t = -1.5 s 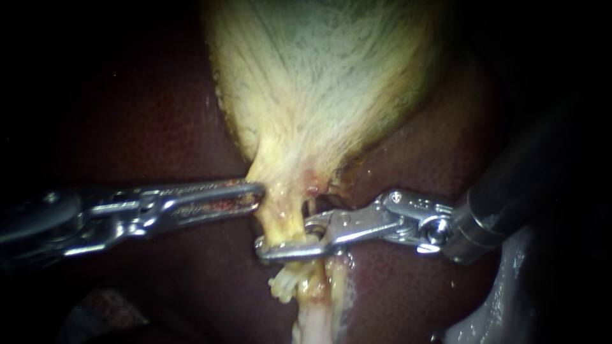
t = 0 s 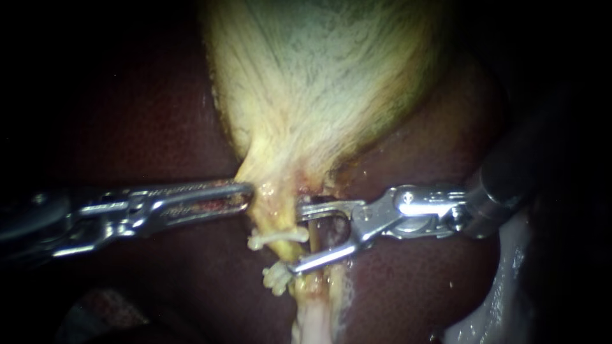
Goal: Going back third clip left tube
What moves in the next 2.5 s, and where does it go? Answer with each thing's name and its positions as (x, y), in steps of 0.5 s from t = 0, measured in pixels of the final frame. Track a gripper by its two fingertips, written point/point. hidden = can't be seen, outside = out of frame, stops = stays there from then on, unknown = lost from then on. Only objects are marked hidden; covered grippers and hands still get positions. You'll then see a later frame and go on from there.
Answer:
white surgical clip: (277, 238) (278, 237) (278, 236) (283, 236) (294, 235) (301, 235)
yellowish duct tube: (279, 230) (280, 230) (281, 230) (286, 230) (298, 230) (305, 230)
left gripper: (252, 189)/(248, 203) (253, 187)/(248, 201) (254, 186)/(248, 200) (262, 185)/(255, 199) (280, 186)/(274, 199) (292, 186)/(286, 199)
right gripper: (286, 207)/(292, 269) (318, 196)/(325, 257) (350, 185)/(358, 245) (369, 178)/(377, 238) stops

